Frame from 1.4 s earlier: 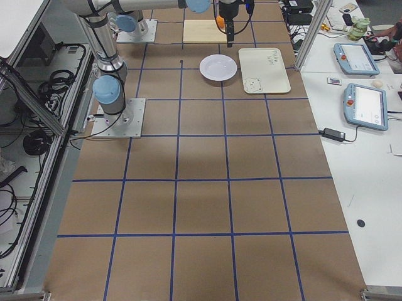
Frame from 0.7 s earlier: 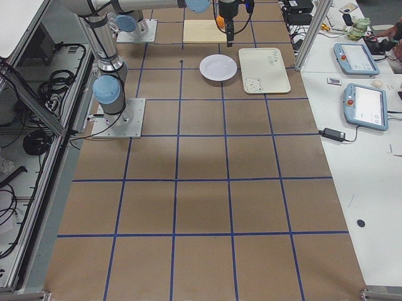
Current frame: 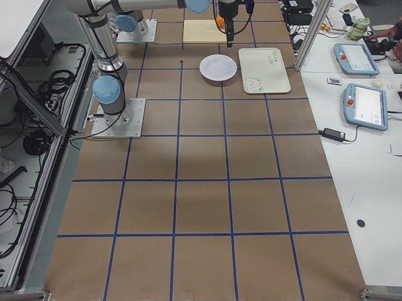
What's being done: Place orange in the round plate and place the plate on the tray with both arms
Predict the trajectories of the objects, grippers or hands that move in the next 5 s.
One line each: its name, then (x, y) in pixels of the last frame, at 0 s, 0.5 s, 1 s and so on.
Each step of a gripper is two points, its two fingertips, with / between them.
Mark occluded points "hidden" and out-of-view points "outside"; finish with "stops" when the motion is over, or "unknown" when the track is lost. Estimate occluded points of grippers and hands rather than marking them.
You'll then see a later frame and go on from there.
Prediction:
orange: (221, 22) (221, 22) (221, 22) (221, 22) (221, 22) (221, 22) (221, 22) (221, 21) (222, 21) (222, 27) (221, 38)
robot's left gripper: outside outside outside outside outside outside/(222, 8) (227, 8)/(223, 16) (228, 14)/(223, 21) (226, 16)/(223, 22) (228, 16)/(226, 22) (225, 32)/(226, 39)

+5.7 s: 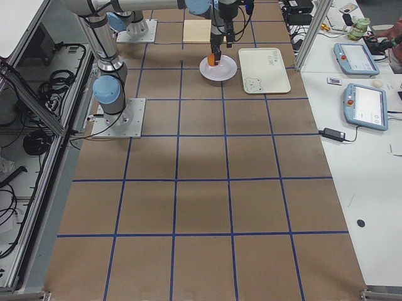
robot's left gripper: (215, 55)/(217, 62) (215, 57)/(218, 66) (224, 37)/(227, 44) (223, 9)/(223, 18) outside/(216, 3) outside outside stops
robot's right gripper: (228, 34)/(229, 47) (228, 34)/(229, 47) (228, 34)/(229, 47) (228, 33)/(229, 46) (230, 31)/(231, 46) (233, 39)/(233, 56) (228, 55)/(227, 72) (222, 61)/(221, 77) (223, 65)/(221, 81) (222, 62)/(220, 77) (222, 63)/(219, 78)

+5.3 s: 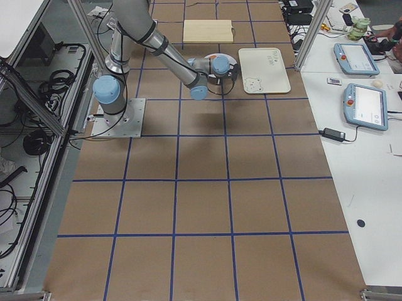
white round plate: (219, 66) (220, 64) (229, 64) (242, 64) (256, 63) (258, 65) (259, 66) stops
robot's right gripper: (222, 68)/(220, 77) (221, 73)/(221, 74) (227, 68)/(226, 69) (246, 64)/(246, 65) (260, 70)/(260, 72) (259, 73)/(259, 76) (262, 69)/(260, 78) (270, 63)/(268, 78) (260, 43)/(261, 58) (228, 29)/(229, 42) (224, 31)/(225, 44)

